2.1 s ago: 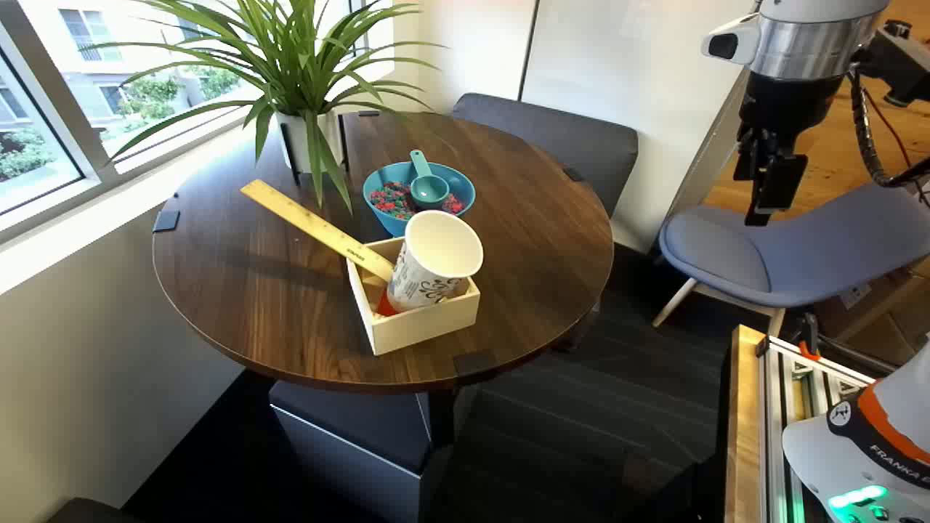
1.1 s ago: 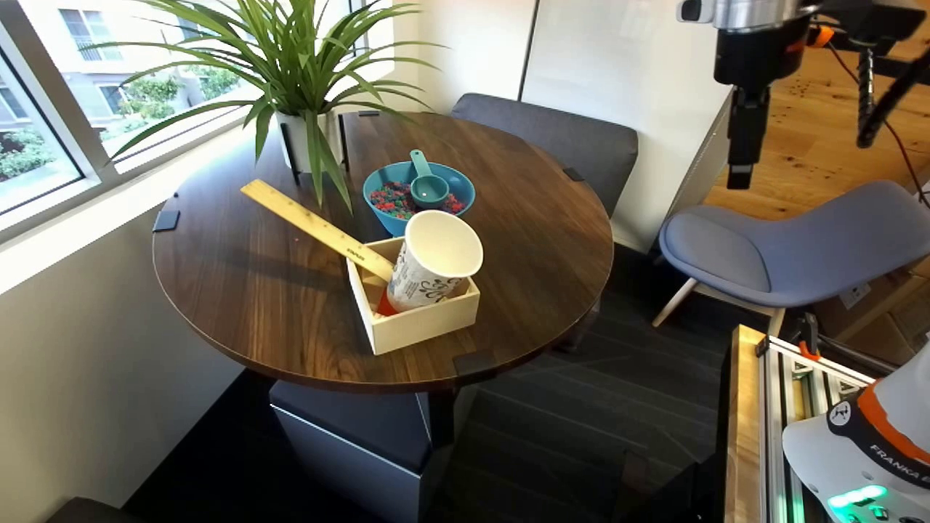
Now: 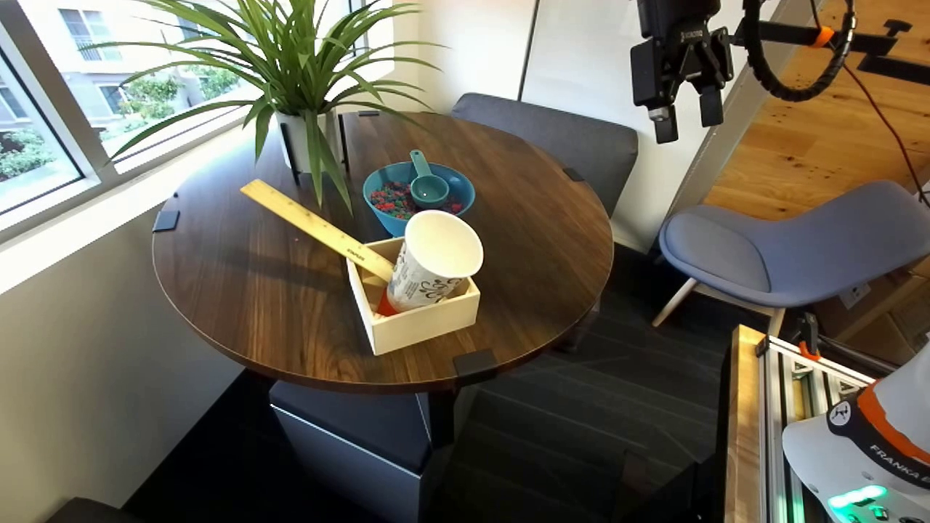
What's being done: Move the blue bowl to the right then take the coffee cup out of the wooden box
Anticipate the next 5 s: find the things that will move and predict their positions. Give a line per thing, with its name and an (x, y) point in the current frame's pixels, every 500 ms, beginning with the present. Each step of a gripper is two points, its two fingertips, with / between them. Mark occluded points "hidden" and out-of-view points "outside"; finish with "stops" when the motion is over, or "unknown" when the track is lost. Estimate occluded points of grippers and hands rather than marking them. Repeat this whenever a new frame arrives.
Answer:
blue bowl: (418, 200) (418, 200) (418, 200) (418, 200) (418, 200) (418, 200) (418, 200) (418, 200) (420, 198) (426, 192) (451, 172)
teal measuring scoop: (427, 183) (427, 183) (427, 183) (427, 183) (427, 183) (427, 183) (427, 183) (427, 183) (428, 181) (433, 176) (457, 156)
gripper: (712, 126)/(670, 142) (716, 133)/(667, 149) (671, 140)/(620, 144) (561, 152)/(513, 142) (521, 157)/(478, 154) (531, 166)/(488, 170) (515, 196)/(467, 194) (500, 192)/(452, 184) (489, 202)/(464, 198) (473, 188)/(469, 187) (495, 166)/(492, 165)

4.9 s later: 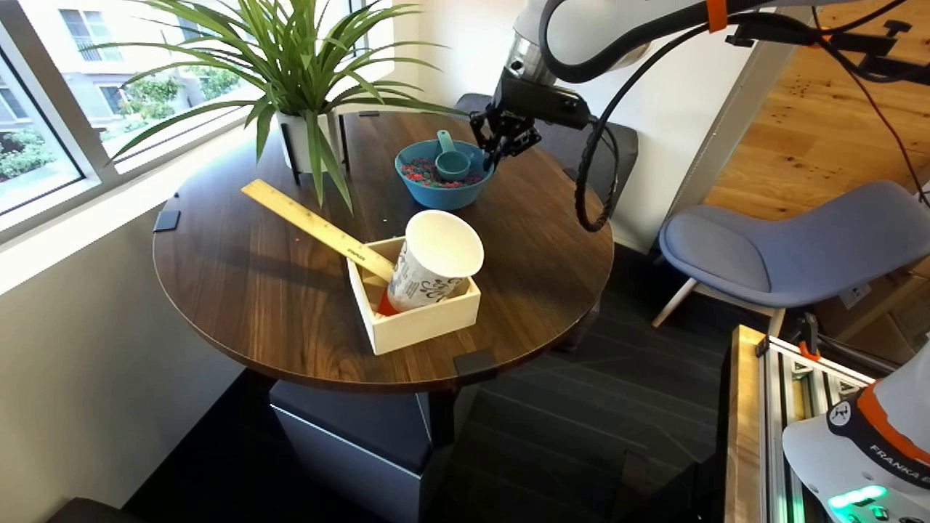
blue bowl: (445, 174) (492, 157) (527, 164) (521, 172) (519, 178) stops
teal measuring scoop: (450, 158) (498, 144) (534, 149) (527, 157) (526, 165) (526, 167) (526, 167) (526, 167) (526, 167) hidden hidden
gripper: (491, 169)/(488, 168) (538, 153)/(535, 152) (574, 161)/(570, 160) (567, 171)/(564, 170) (575, 178)/(558, 175) (583, 131)/(542, 118) (585, 133)/(540, 117) (548, 218)/(513, 232) (512, 206)/(471, 210) (494, 218)/(452, 230) (480, 257)/(462, 266)

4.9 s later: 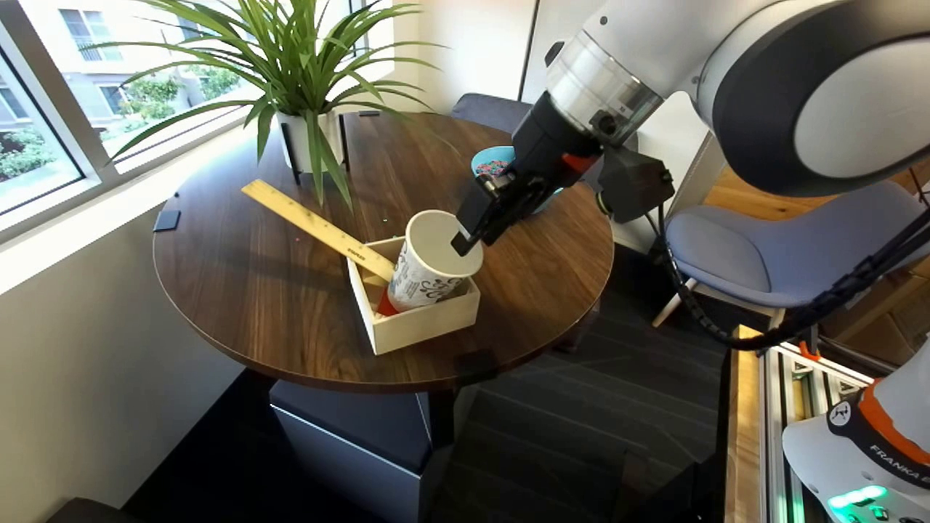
white paper coffee cup: (432, 264) (434, 271) (433, 215) (477, 113) (499, 113) (496, 167) (458, 191) (437, 175) (440, 174) (435, 178) (429, 180)
gripper: (483, 241)/(458, 251) (473, 271)/(472, 272) (478, 218)/(477, 218) (534, 83)/(532, 83) (524, 92)/(522, 92) (531, 163)/(530, 164) (486, 191)/(484, 191) (459, 165)/(457, 164) (467, 169)/(465, 169) (459, 174)/(458, 174) (455, 163)/(450, 162)

